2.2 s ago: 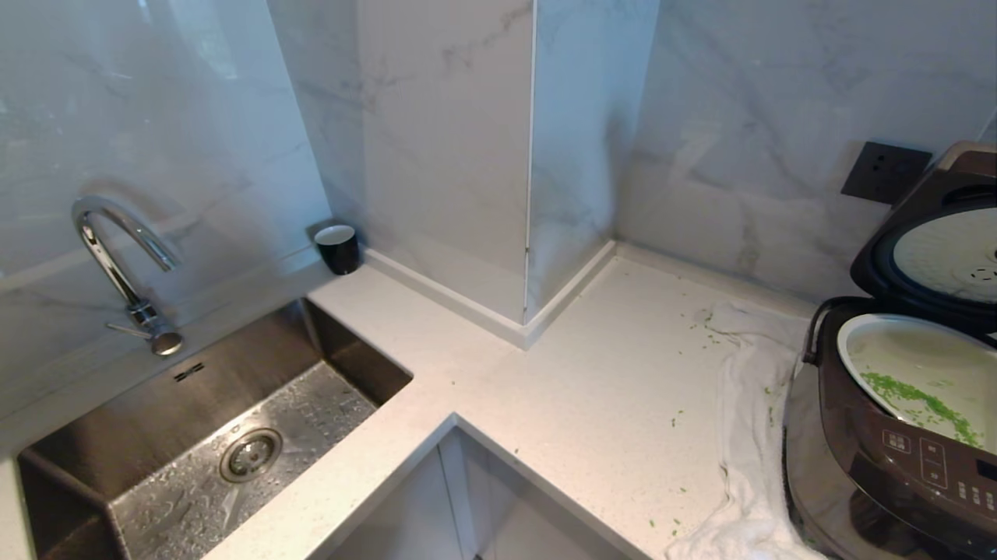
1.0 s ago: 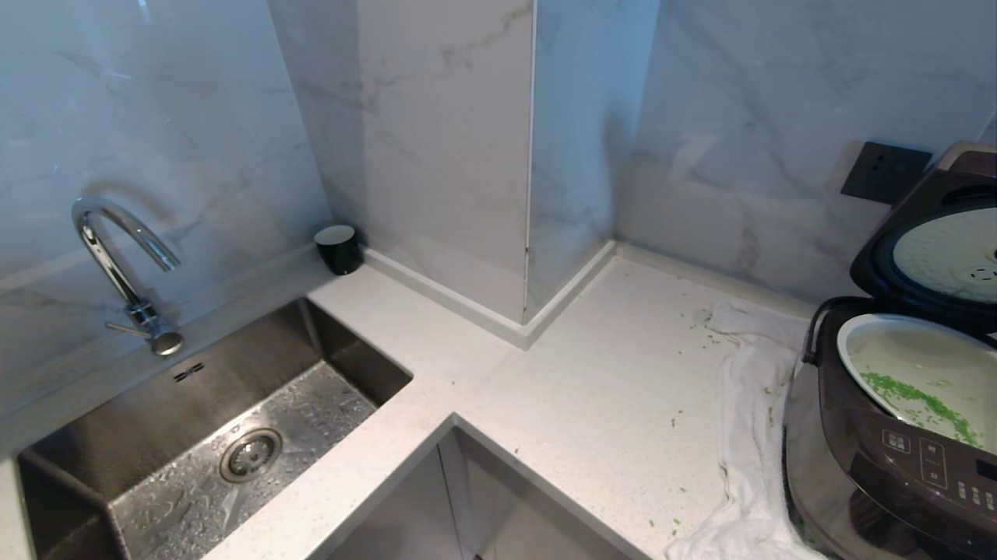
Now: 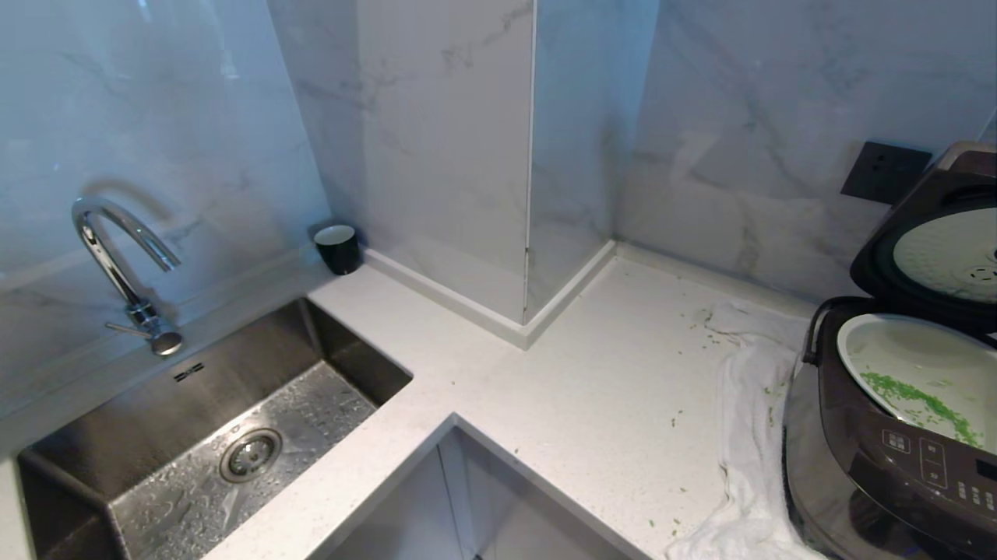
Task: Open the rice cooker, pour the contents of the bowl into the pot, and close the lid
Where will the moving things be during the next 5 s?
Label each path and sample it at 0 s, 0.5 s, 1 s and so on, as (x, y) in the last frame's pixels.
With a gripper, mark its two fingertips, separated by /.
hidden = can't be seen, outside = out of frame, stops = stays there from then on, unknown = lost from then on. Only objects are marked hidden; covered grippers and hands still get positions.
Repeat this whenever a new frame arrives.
robot's right gripper: outside outside outside outside outside outside outside (957, 382)/(957, 381) (970, 361)/(971, 360) (995, 370)/outside (992, 432)/(993, 430)

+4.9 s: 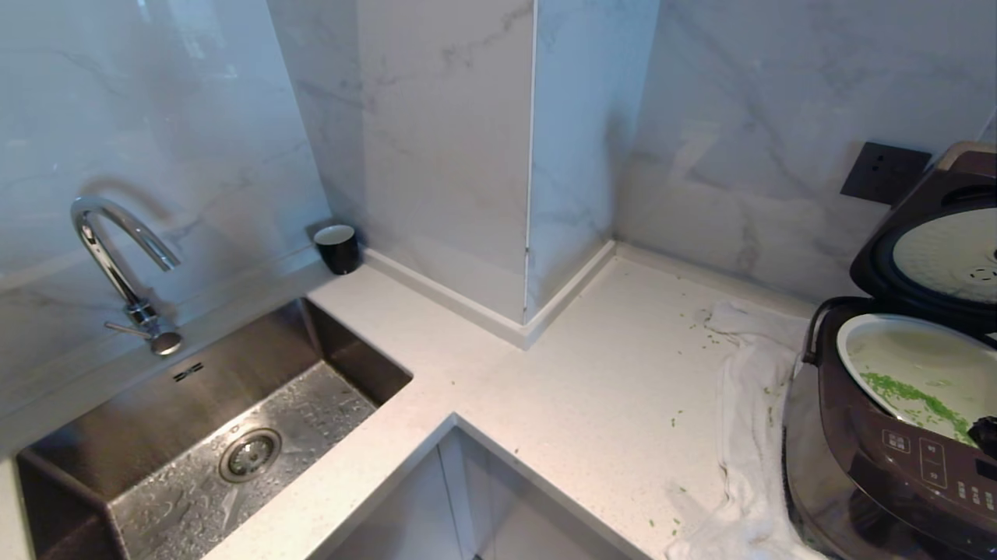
robot's right gripper: (984, 427)/(985, 425) outside outside outside outside outside outside outside outside stops

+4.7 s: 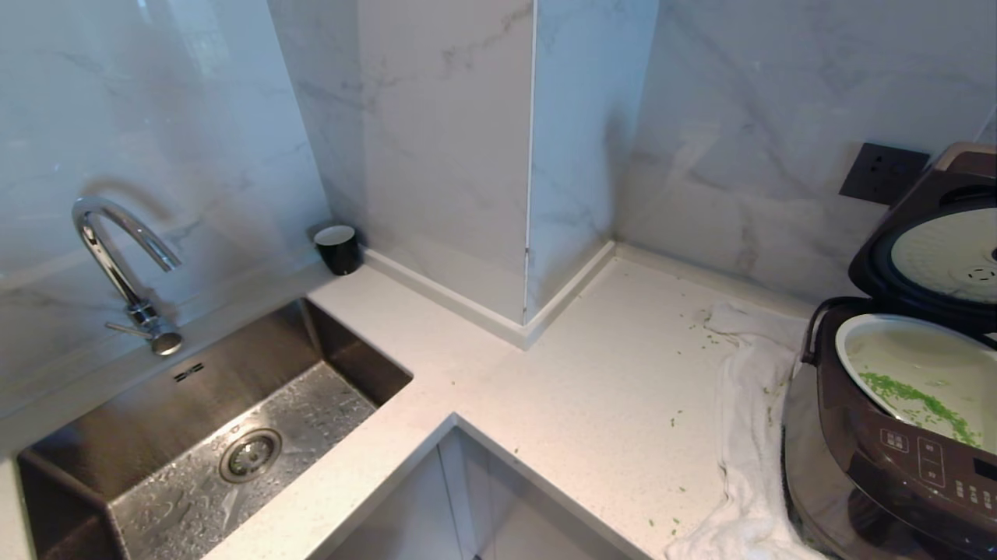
pink bowl: hidden hidden hidden hidden hidden (813, 474) (789, 466) (796, 478) (830, 524) stops

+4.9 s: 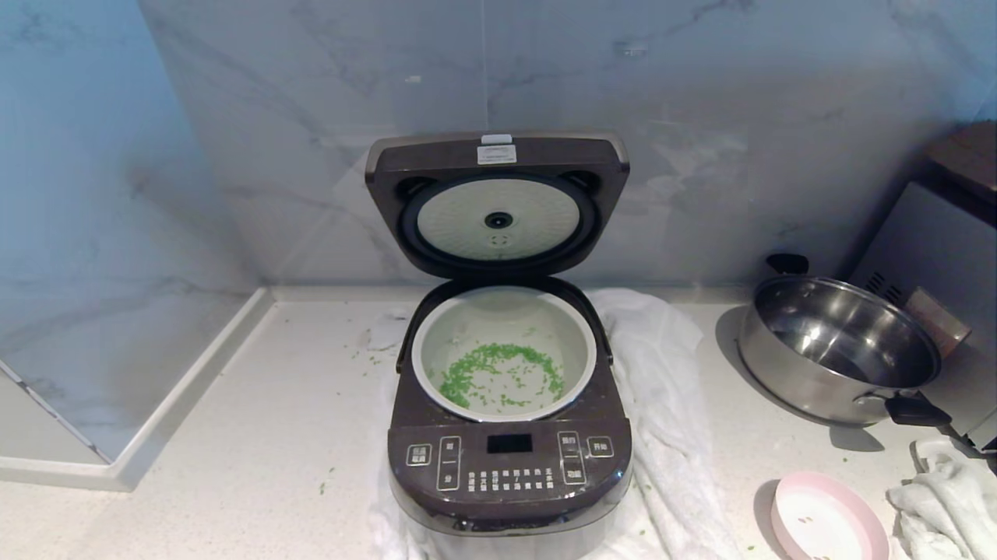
pink bowl: (830, 524) (830, 524) (830, 524) (830, 524) (830, 524) (830, 524) (830, 524) (823, 525) (816, 524) (816, 495) (805, 437)
robot's right gripper: outside (976, 433)/(978, 434) (942, 505)/(944, 505) (913, 505)/(916, 507) (855, 501)/(901, 515) (832, 499)/(889, 518) (814, 514)/(870, 529) (838, 526)/(840, 527) (841, 528)/(842, 529) (866, 516)/(867, 516) (885, 460)/(886, 460)

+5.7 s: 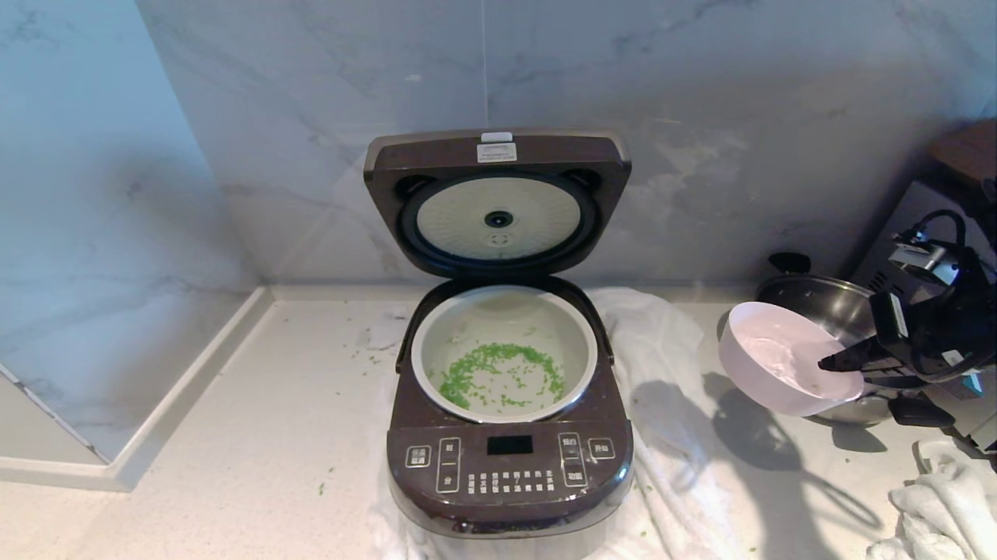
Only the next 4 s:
pink bowl: (791, 359) (736, 333) (671, 316) (615, 312) (579, 312) (552, 312) (547, 311) (545, 316) (540, 323)
robot's right gripper: (818, 366)/(819, 367) (768, 341)/(769, 341) (706, 325)/(707, 325) (646, 314)/(647, 315) (609, 314)/(610, 315) (590, 313)/(592, 314) (585, 317)/(586, 317) (580, 321)/(581, 322) (581, 327)/(583, 327)

